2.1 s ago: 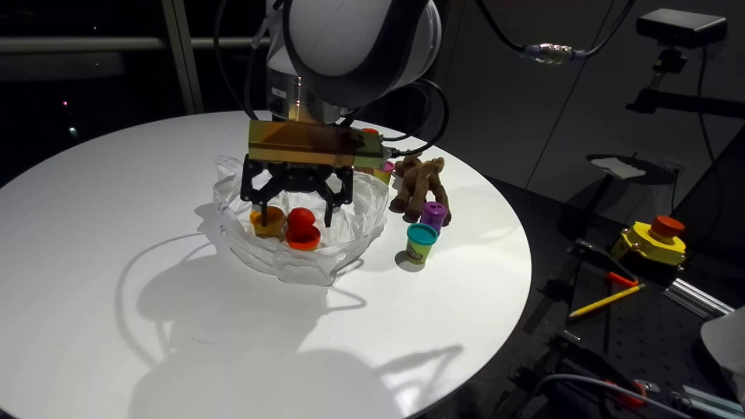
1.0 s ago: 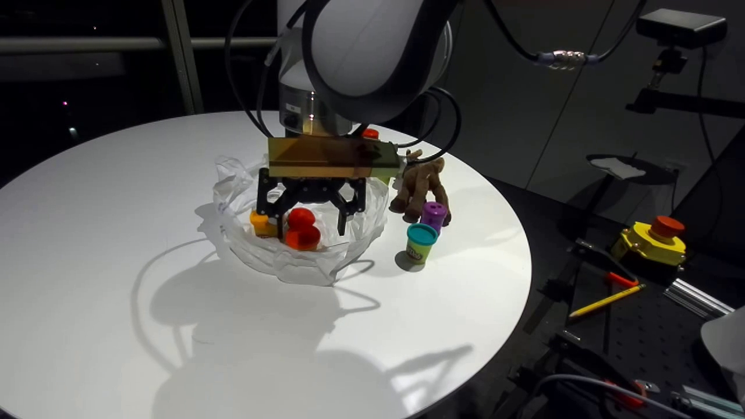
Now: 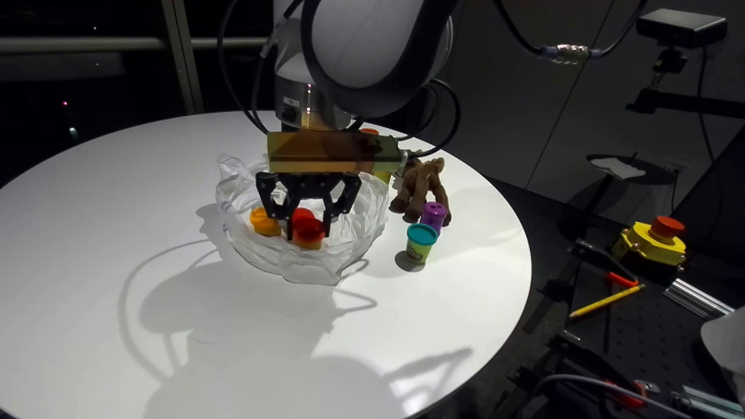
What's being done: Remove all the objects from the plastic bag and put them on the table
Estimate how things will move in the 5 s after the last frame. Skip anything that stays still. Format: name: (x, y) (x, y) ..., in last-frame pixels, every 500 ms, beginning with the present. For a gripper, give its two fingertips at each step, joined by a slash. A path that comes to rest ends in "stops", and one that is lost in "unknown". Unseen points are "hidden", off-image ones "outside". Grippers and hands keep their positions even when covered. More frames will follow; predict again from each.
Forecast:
play-doh tub with red lid: (309, 239) (314, 210) (354, 237) (384, 265) (393, 272) stops
gripper: (324, 234)/(292, 237) (329, 201)/(295, 203) (370, 229)/(336, 236) (398, 255)/(366, 264) (413, 256)/(365, 271) (394, 207)/(344, 227) (340, 167)/(281, 171) (303, 180)/(245, 177) (297, 203)/(242, 200) (295, 216)/(240, 212) (290, 221)/(235, 219)

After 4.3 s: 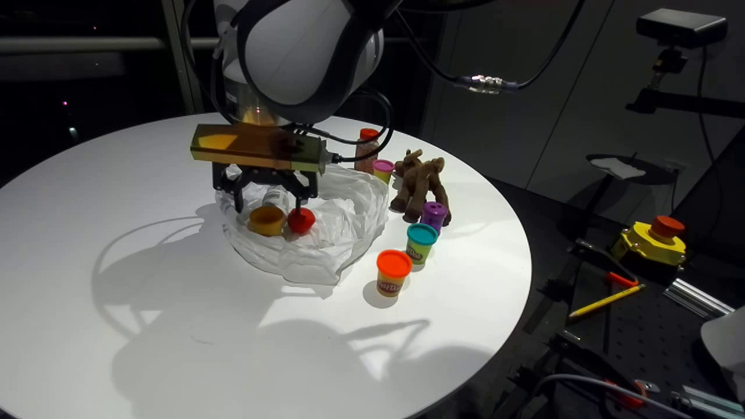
play-doh tub with orange lid: (268, 225) (267, 223) (265, 221) (266, 223) (274, 240) (283, 257) (286, 273) (281, 289) (277, 305) stops
gripper: (296, 213)/(242, 210) (291, 219)/(236, 216) (286, 223)/(247, 221) (278, 215)/(246, 213) (277, 182)/(239, 178) (302, 215)/(259, 218) (308, 277)/(268, 288) (299, 293)/(258, 305) (298, 230)/(223, 241) (325, 176)/(265, 182) (323, 173)/(272, 179)

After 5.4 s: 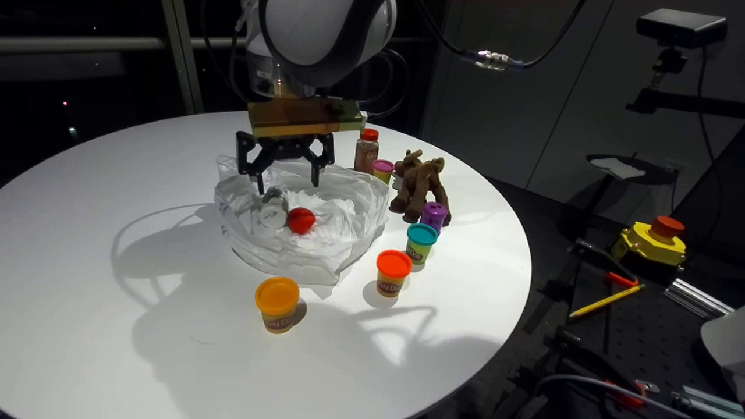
play-doh tub with orange lid: (277, 305) (277, 305) (277, 305) (277, 305) (277, 305) (277, 305) (277, 305) (277, 305) (277, 305) (270, 303) (253, 297)
white pill bottle: (274, 210) (274, 209) (274, 208) (277, 194) (281, 180) (323, 220) (357, 279) (353, 283) (355, 293) (346, 311) (346, 311)
gripper: (313, 184)/(264, 191) (305, 199)/(258, 208) (289, 207)/(259, 212) (281, 193)/(254, 197) (290, 173)/(260, 180) (334, 213)/(305, 227) (365, 265)/(337, 286) (361, 275)/(333, 294) (363, 288)/(335, 307) (352, 291)/(312, 316) (338, 267)/(286, 294)

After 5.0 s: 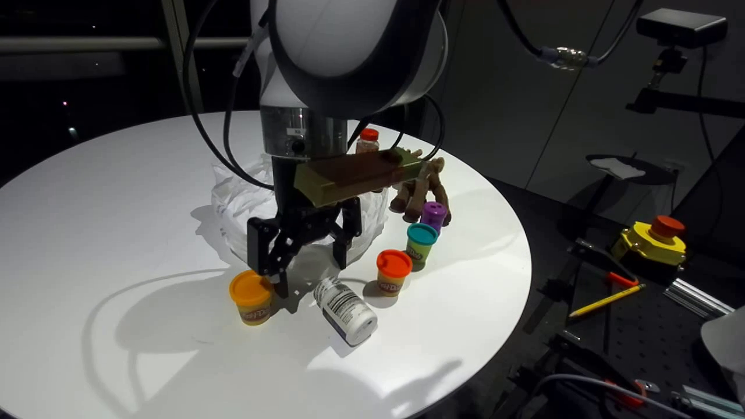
round red toy fruit: hidden (302, 220) (302, 220) (302, 220) (301, 220) (299, 219) (317, 188) (335, 156) (403, 164) (448, 186) (457, 197)
gripper: (338, 267)/(286, 294) (328, 208)/(275, 223) (319, 180)/(267, 190) (327, 200)/(280, 212) (324, 216)/(278, 229) (311, 224)/(287, 231) (306, 197)/(281, 202) (339, 159)/(311, 161) (416, 172)/(388, 175) (464, 192)/(440, 196) (479, 225)/(458, 232)

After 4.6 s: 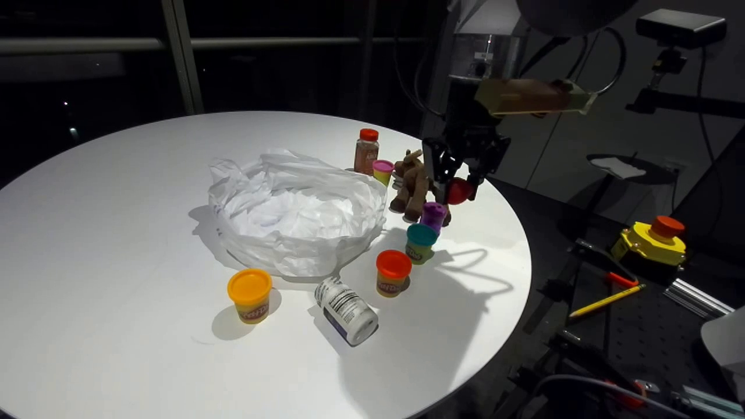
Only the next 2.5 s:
round red toy fruit: (456, 191) (457, 198) (457, 206) (457, 211) stops
purple toy cylinder: (433, 218) (428, 216) (423, 214) (418, 213) (414, 214) (411, 214)
gripper: (467, 198)/(443, 202) (483, 229)/(462, 237) (478, 224)/(460, 232) (464, 211)/(444, 221) (471, 190)/(438, 204) (489, 142)/(448, 149)

